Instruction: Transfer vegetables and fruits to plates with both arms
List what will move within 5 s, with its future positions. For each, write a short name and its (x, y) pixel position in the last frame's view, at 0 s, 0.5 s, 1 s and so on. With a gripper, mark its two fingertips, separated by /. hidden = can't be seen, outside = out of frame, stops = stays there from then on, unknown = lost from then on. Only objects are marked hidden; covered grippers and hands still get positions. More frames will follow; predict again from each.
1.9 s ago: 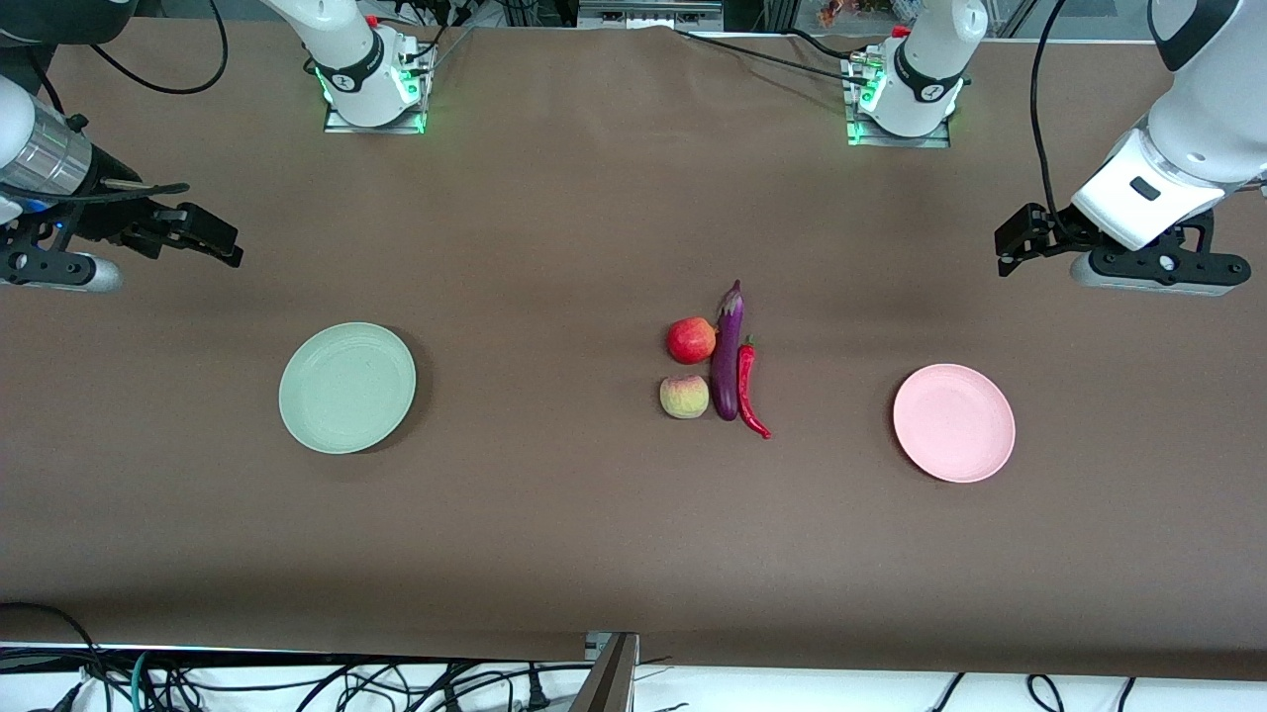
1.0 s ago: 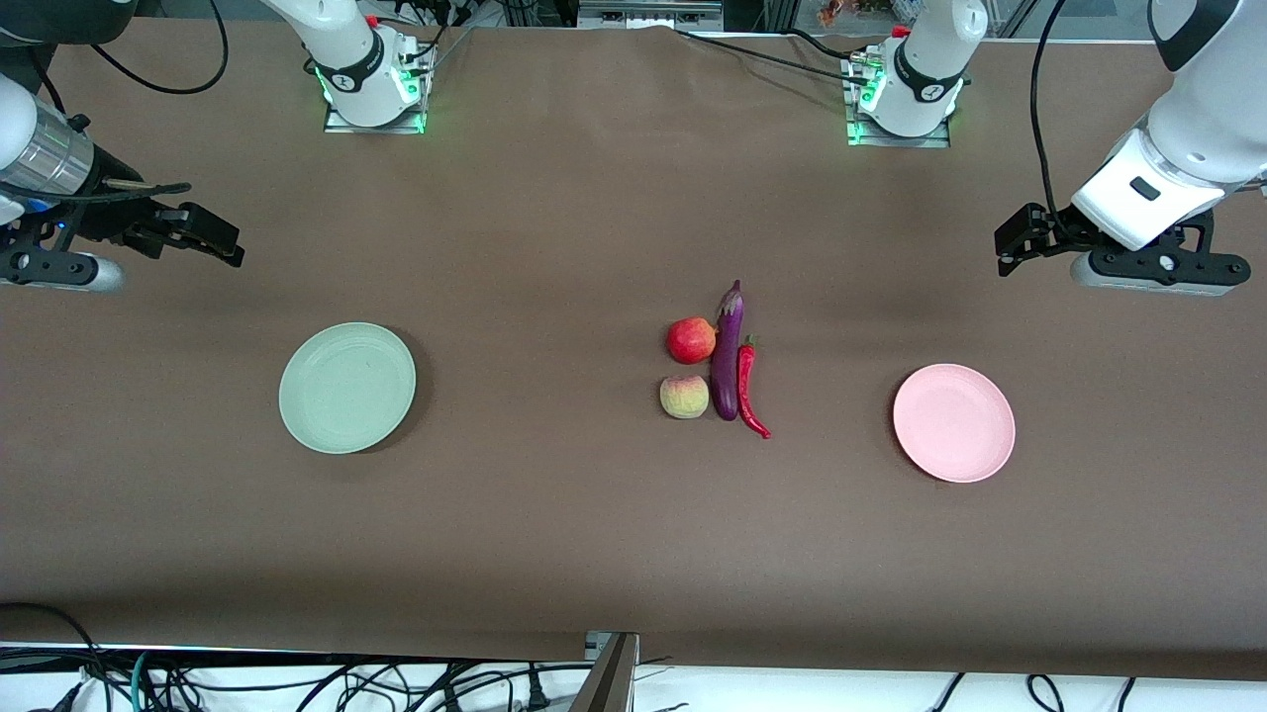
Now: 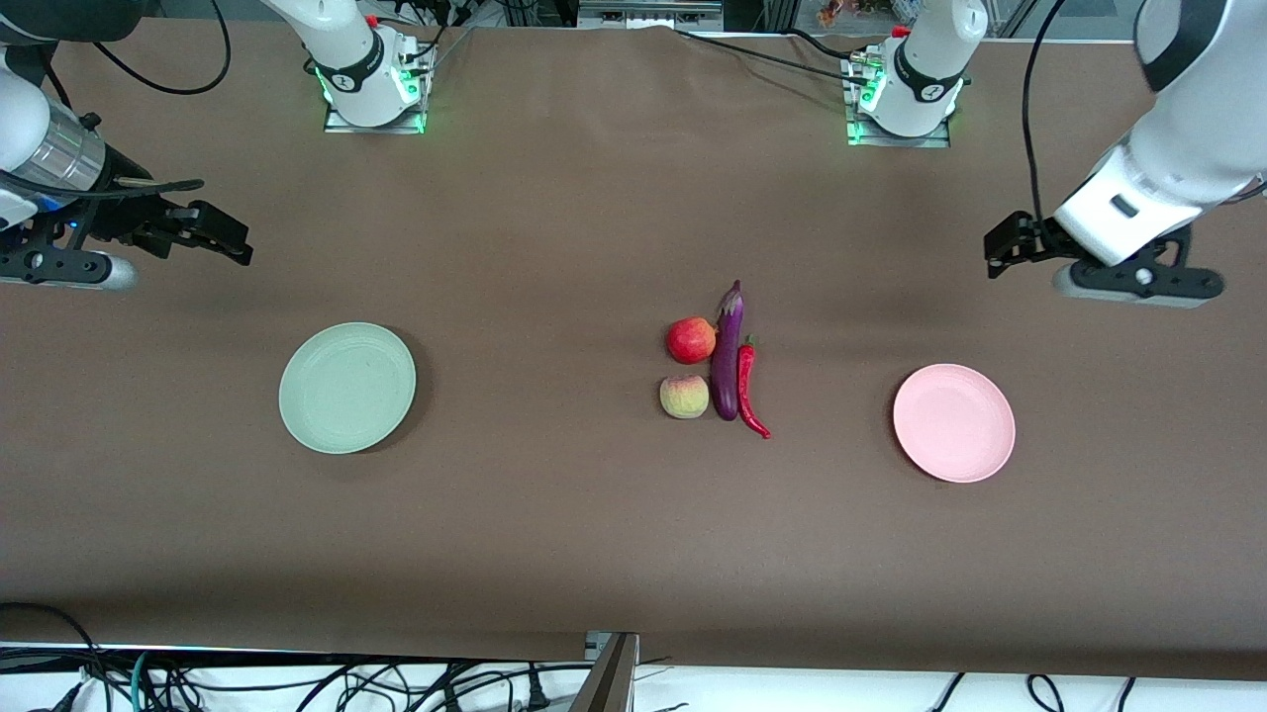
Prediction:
red chili pepper: (748, 390) (748, 390) (748, 390) (748, 390) (748, 390) (776, 386) (873, 387) (926, 401) (946, 417) hidden hidden
robot's left gripper: (993, 271)/(1071, 279) (935, 313)/(1002, 315) (814, 392)/(865, 370) (742, 436)/(782, 406) (739, 431)/(766, 412) (745, 421)/(752, 416) (831, 420)/(840, 417) (937, 439)/(946, 439) (907, 440)/(952, 442) (889, 436)/(945, 441) (890, 435)/(946, 440)
robot's right gripper: (172, 252)/(246, 259) (172, 252)/(246, 259) (173, 252)/(246, 258) (172, 253)/(246, 260) (193, 270)/(264, 277) (312, 318)/(375, 325) (491, 355)/(544, 374) (611, 384)/(659, 406) (644, 385)/(690, 404) (653, 378)/(698, 399) (665, 371)/(709, 392)

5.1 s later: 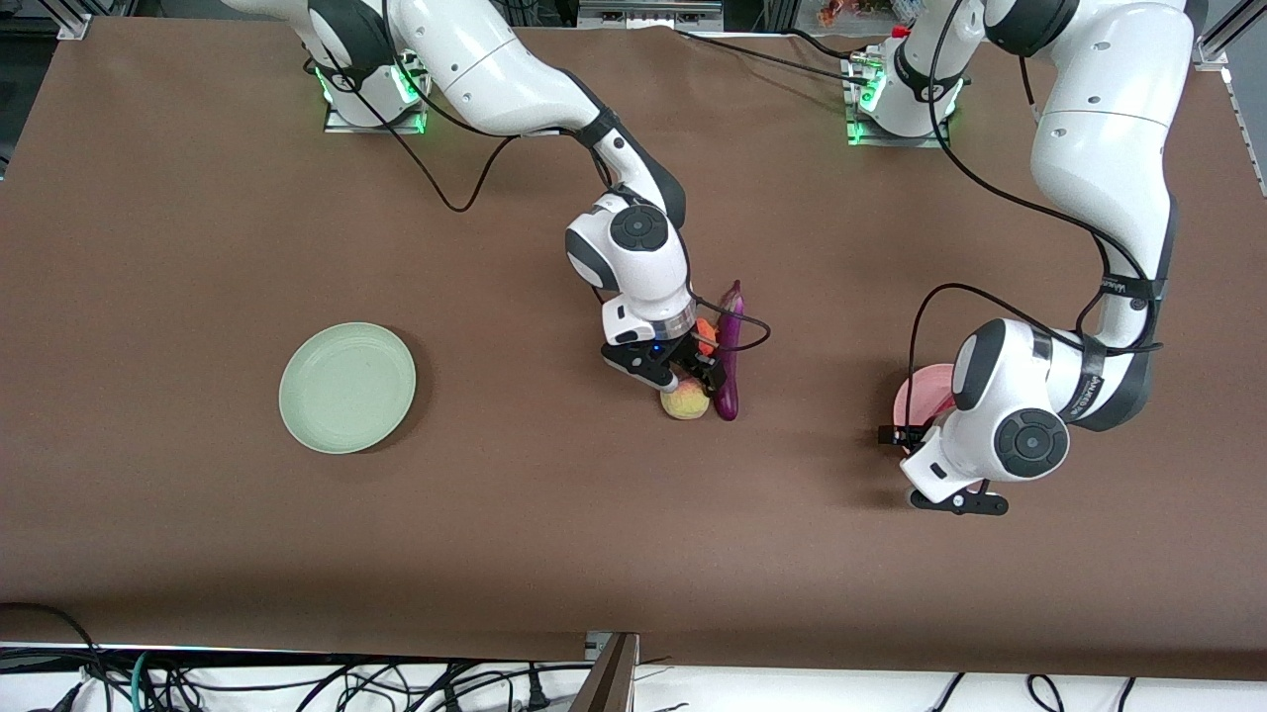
purple eggplant: (726, 354) (726, 354) (726, 354) (726, 354) hidden hidden hidden hidden hidden (966, 405) (966, 405)
yellow-pink peach: (685, 398) (675, 409) (598, 433) (468, 409) (413, 391) (368, 375) (353, 372) stops
robot's left gripper: (890, 435)/(946, 440) (863, 429)/(919, 434) (769, 394)/(818, 394) (705, 379)/(749, 378) (719, 380)/(740, 380) (817, 389)/(840, 391) (927, 418)/(952, 424) (944, 434)/(967, 441) (927, 432)/(983, 450) (967, 429)/(1038, 439) (1051, 362)/(1141, 369)
robot's right gripper: (666, 372)/(708, 393) (665, 389)/(698, 403) (581, 412)/(619, 426) (440, 389)/(480, 398) (332, 339)/(371, 344) (326, 344)/(361, 347) (345, 344)/(395, 356) (511, 322)/(555, 352) (647, 322)/(675, 363) (669, 315)/(690, 357) (681, 320)/(698, 353)

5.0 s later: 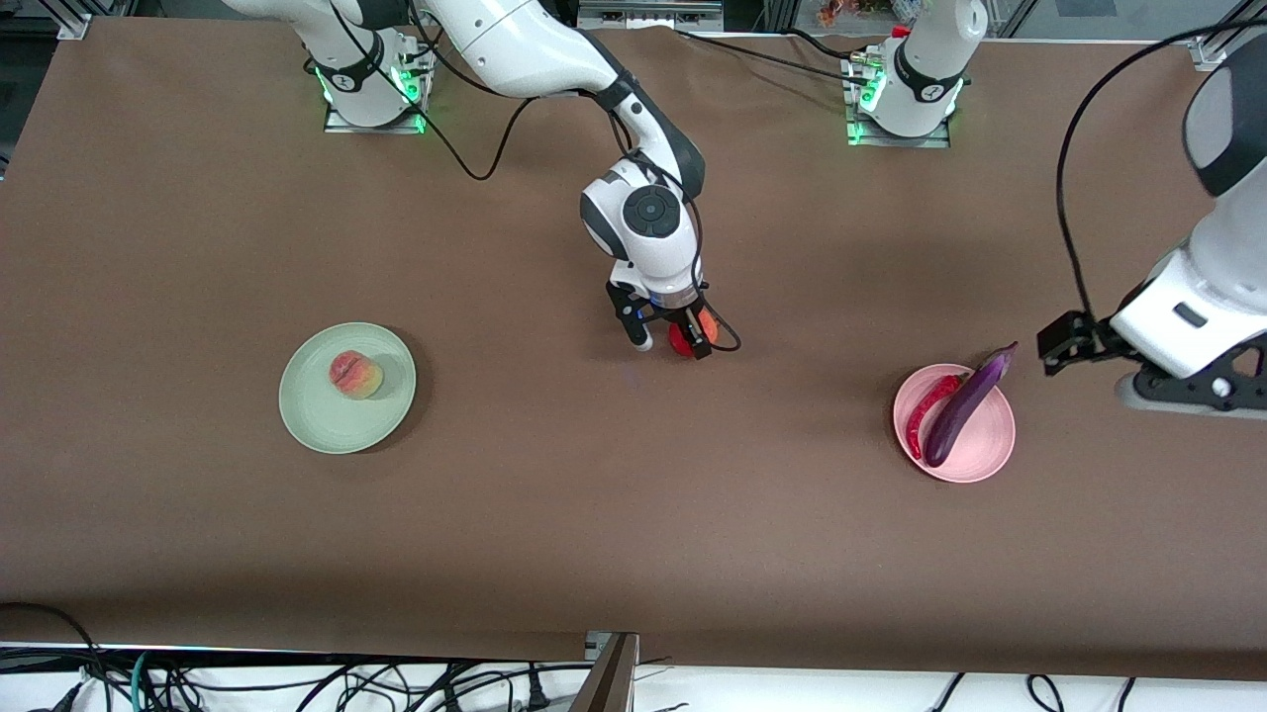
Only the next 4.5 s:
yellow-pink peach: (356, 374) (356, 374) (355, 373) (353, 372) (348, 372) hidden hidden hidden (329, 370) (329, 370)
red pomegranate: (691, 332) (668, 338) (542, 356) (423, 360) (372, 364) (369, 370) (370, 375) stops
robot's left gripper: (1046, 369)/(1135, 376) (1041, 273)/(1122, 278) (1033, 269)/(1113, 275) (1020, 267)/(1101, 275) stops
robot's right gripper: (680, 321)/(698, 354) (657, 323)/(680, 356) (506, 343)/(543, 369) (355, 357)/(398, 371) (353, 364)/(394, 375) (346, 374)/(388, 383) (338, 374)/(388, 384) (326, 370)/(377, 382) (242, 321)/(309, 328) (186, 246)/(255, 250)

